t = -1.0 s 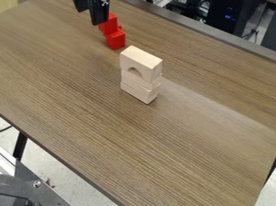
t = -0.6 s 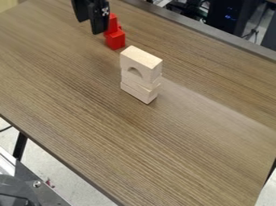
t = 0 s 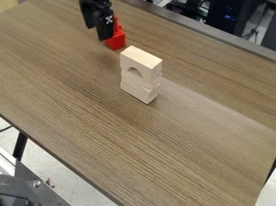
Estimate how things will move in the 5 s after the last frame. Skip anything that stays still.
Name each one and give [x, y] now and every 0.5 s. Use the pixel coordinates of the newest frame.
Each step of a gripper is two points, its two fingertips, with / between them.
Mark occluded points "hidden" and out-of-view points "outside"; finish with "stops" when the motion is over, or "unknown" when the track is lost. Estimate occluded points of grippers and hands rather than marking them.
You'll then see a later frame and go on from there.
black robot gripper: [92, 27]/[105, 38] [94, 29]/[105, 42] [92, 30]/[103, 43] [92, 33]/[104, 46] [93, 32]/[105, 45] [94, 30]/[107, 43] [97, 31]/[109, 43] [98, 30]/[111, 42] [100, 31]/[113, 43] [99, 24]/[112, 36] [92, 11]/[110, 24]

